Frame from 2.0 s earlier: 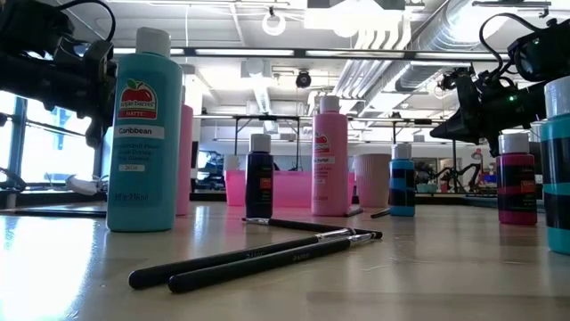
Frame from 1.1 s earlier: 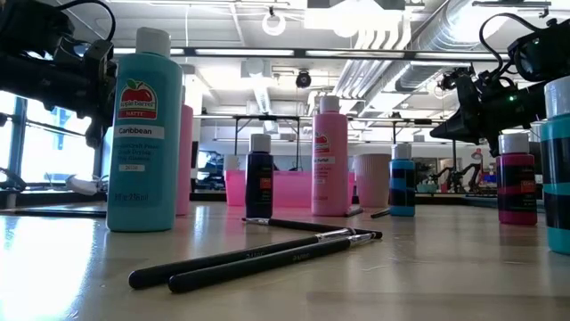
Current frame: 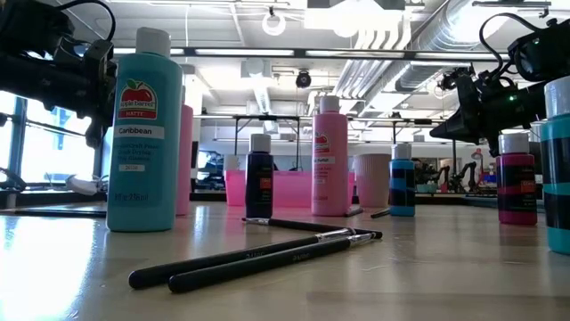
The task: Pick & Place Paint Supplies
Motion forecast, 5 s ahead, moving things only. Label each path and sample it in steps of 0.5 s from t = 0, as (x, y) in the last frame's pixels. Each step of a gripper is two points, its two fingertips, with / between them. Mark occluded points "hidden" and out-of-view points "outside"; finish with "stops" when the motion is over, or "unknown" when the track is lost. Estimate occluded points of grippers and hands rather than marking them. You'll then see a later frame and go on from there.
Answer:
robot's left gripper: (155, 119)/(155, 119) (155, 119)/(155, 119) (155, 119)/(155, 119) (156, 119)/(156, 119) (161, 94)/(161, 94) (161, 78)/(161, 78) (159, 50)/(159, 50) (150, 39)/(150, 39) (149, 11)/(149, 11) outside outside
robot's right gripper: (432, 135)/(432, 135) (432, 135)/(432, 135) (427, 124)/(427, 124) (427, 124)/(427, 124) (423, 106)/(423, 106) (421, 82)/(421, 82) (417, 56)/(417, 56) (412, 44)/(412, 44) (398, 18)/(398, 18) outside outside

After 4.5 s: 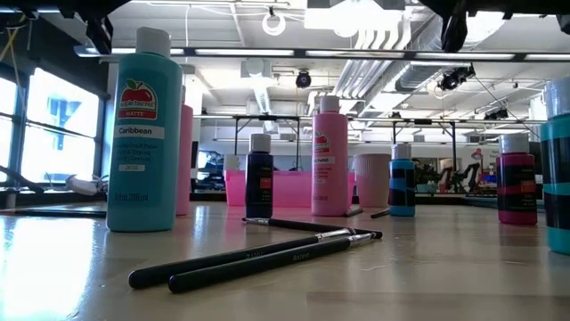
robot's left gripper: outside outside (156, 7)/outside outside outside (163, 13)/outside (154, 26)/(151, 6) (158, 42)/(155, 26) (154, 43)/(150, 25) (156, 52)/(153, 36) (170, 69)/(164, 54)

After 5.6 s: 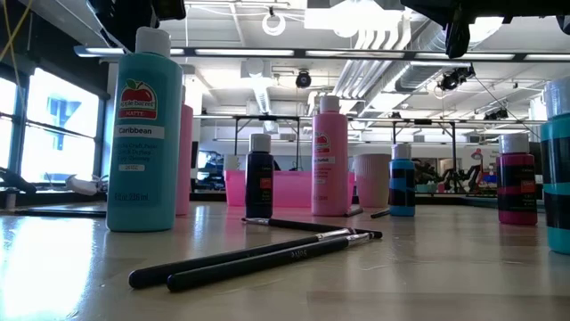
robot's left gripper: (172, 89)/(167, 77) (178, 101)/(173, 90) stops

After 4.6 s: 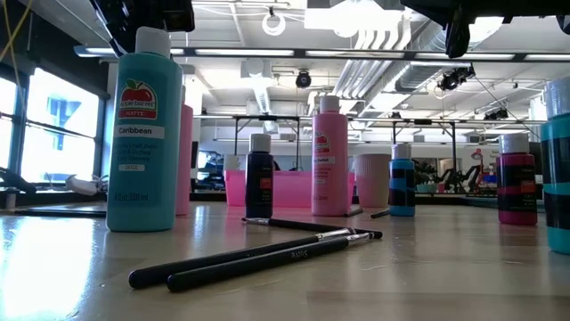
pink paint bottle with white cap: (173, 153) (173, 153) (173, 153) (173, 153) (173, 153) (174, 152) (177, 134) (179, 117) (187, 90) (219, 76) (257, 99)
robot's left gripper: (178, 101)/(175, 90) (178, 99)/(175, 92) (177, 100)/(175, 91) (177, 100)/(175, 91) (177, 100)/(175, 91) (177, 98)/(174, 91) (176, 98)/(174, 90) (184, 81)/(182, 72) (189, 38)/(189, 29) (219, 35)/(223, 28) (259, 66)/(264, 61)

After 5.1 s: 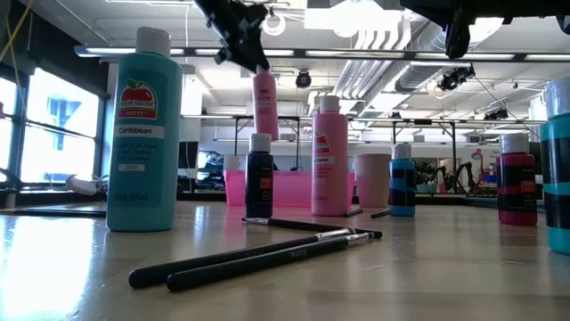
pink paint bottle with white cap: (265, 104) (269, 130) (273, 156) (277, 163) (281, 166) stops
robot's left gripper: (262, 75)/(268, 71) (268, 110)/(274, 107) (272, 127)/(278, 125) (273, 130)/(279, 128) (279, 133)/(285, 132) (282, 139)/(288, 137) (280, 140)/(289, 138) (280, 140)/(289, 138) (278, 139)/(293, 134) (283, 129)/(298, 124) (280, 111)/(295, 104)

